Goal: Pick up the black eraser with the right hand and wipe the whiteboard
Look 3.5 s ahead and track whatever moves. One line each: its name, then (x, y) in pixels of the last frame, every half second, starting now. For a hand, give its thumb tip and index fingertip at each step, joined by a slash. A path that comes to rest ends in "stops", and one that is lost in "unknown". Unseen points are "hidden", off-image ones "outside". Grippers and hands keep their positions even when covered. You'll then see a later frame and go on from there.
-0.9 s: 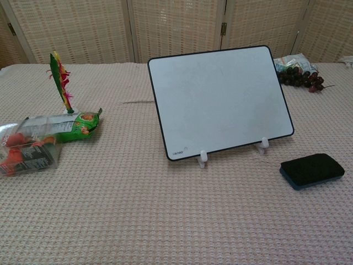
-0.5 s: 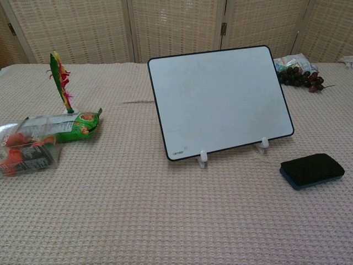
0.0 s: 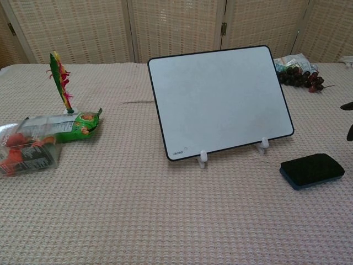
black eraser with blue base: (312, 171) (312, 171) (312, 171) (310, 170) (299, 137) (271, 94) (250, 83) (242, 84)
right five-fingered robot hand: (352, 167)/(350, 139) (341, 176)/(312, 150) (334, 180)/(305, 155) (326, 179)/(302, 156) (312, 148)/(294, 123) (281, 106)/(269, 81) (259, 94)/(248, 70) (252, 93)/(236, 49)

